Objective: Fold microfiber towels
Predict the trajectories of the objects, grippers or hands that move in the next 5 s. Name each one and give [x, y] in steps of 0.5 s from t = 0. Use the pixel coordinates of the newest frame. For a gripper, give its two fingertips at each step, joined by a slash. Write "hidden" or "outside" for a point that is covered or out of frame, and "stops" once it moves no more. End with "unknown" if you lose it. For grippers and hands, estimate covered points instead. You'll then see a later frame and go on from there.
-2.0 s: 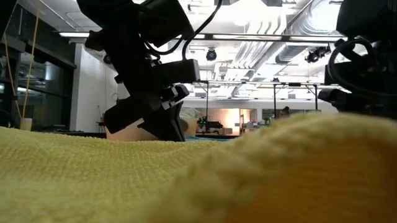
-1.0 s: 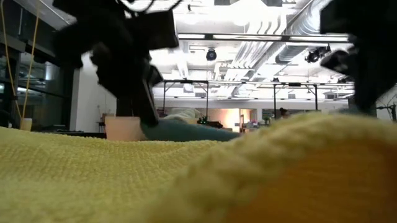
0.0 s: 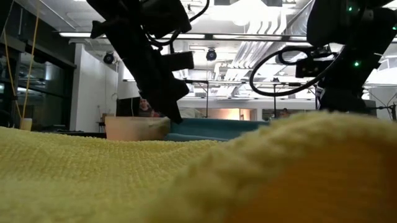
blue microfiber towel: [249, 131] [249, 133] [249, 140] stops
robot's left gripper: [180, 122]/[180, 122] [178, 120]/[179, 123] [176, 114]/[176, 119] [206, 106]/[207, 107] [190, 124]/[190, 125] [177, 137]/[177, 137] [174, 140]/[174, 140] stops
robot's right gripper: [316, 126]/[316, 126] [312, 127]/[313, 125] [326, 126]/[322, 114] [336, 116]/[347, 126] [318, 122]/[334, 134] [316, 124]/[332, 136] [316, 124]/[332, 136] [315, 123]/[331, 135] [315, 123]/[331, 135] [311, 136]/[328, 147] [303, 137]/[321, 148]

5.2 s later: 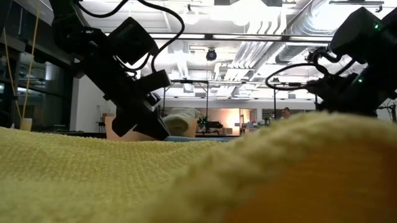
blue microfiber towel: [249, 140] [267, 133] [292, 118] [275, 121] [263, 126] [255, 131] [251, 135] [251, 135] [251, 135] [248, 133] [232, 125]
robot's left gripper: [172, 141]/[172, 141] [176, 82]/[176, 82] [173, 60]/[173, 60] [172, 84]/[172, 84] [204, 148]/[204, 148] [215, 147]/[215, 147] stops
robot's right gripper: [310, 141]/[320, 147] [333, 123]/[333, 123] [305, 83]/[305, 83] [273, 91]/[273, 91] [250, 105]/[250, 105] [236, 118]/[236, 118] [221, 98]/[227, 107] [248, 88]/[252, 93] [272, 123]/[277, 125] [263, 130]/[277, 140] [259, 142]/[271, 150]

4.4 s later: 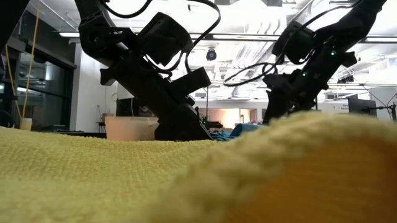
blue microfiber towel: [251, 135] [235, 127] [218, 118] [195, 105] [151, 90] [139, 105] [151, 116] [153, 119] [151, 123] stops
robot's left gripper: [215, 146]/[215, 146] [215, 146]/[215, 146] [185, 56]/[185, 56] outside outside outside outside outside outside outside outside
robot's right gripper: [265, 127]/[278, 136] [257, 140]/[271, 150] [266, 145]/[266, 145] [213, 79]/[213, 79] [164, 74]/[164, 74] [146, 90]/[146, 90] [164, 106]/[164, 106] [166, 107]/[168, 105] [162, 99]/[167, 95] [169, 85]/[172, 83] [221, 97]/[221, 96]

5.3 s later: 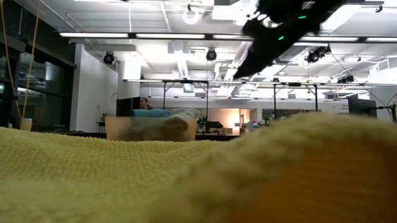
yellow microfiber towel: [205, 175] [205, 175] [205, 175] [206, 175] [206, 175] [207, 157] [207, 147] [207, 147] [207, 147] [208, 145] [210, 142]
robot's left gripper: outside [192, 9]/[192, 9] [225, 12]/[225, 4] [188, 104]/[157, 97] [167, 158]/[121, 175] [217, 132]/[200, 150] [205, 89]/[194, 96] [183, 124]/[161, 138] [181, 138]/[155, 149] [184, 159]/[157, 173] [194, 153]/[193, 154]
robot's right gripper: [234, 79]/[235, 80] [259, 47]/[256, 54] [259, 47]/[256, 55] [259, 48]/[256, 56] [259, 52]/[257, 60] stops

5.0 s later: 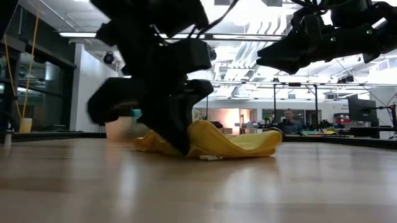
yellow microfiber towel: [210, 142] [207, 95] [190, 47] [178, 73] [166, 99] [162, 110] [163, 112] [164, 113] stops
robot's left gripper: [194, 153]/[193, 154] [205, 64]/[205, 64] [189, 21]/[189, 21] [151, 41]/[151, 41] [162, 102]/[162, 102] [185, 109]/[185, 109] [170, 113]/[170, 113] [183, 111]/[183, 112] [172, 94]/[172, 98] [146, 86]/[155, 86] [140, 112]/[151, 109]

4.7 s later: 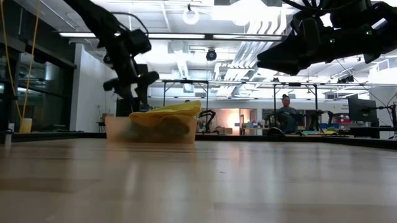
yellow microfiber towel: [166, 114] [166, 114] [166, 114] [166, 114] [161, 110] [155, 110] [150, 111] [150, 113] [150, 115] [150, 115] [150, 118]
robot's left gripper: [134, 106]/[145, 105] [142, 114]/[153, 111] [140, 119]/[151, 114] [143, 118]/[150, 115] [145, 104]/[145, 104] [133, 105]/[134, 105] [129, 106]/[129, 106] [129, 114]/[130, 114] [125, 102]/[133, 103] [170, 93]/[177, 89] [182, 123]/[191, 120]

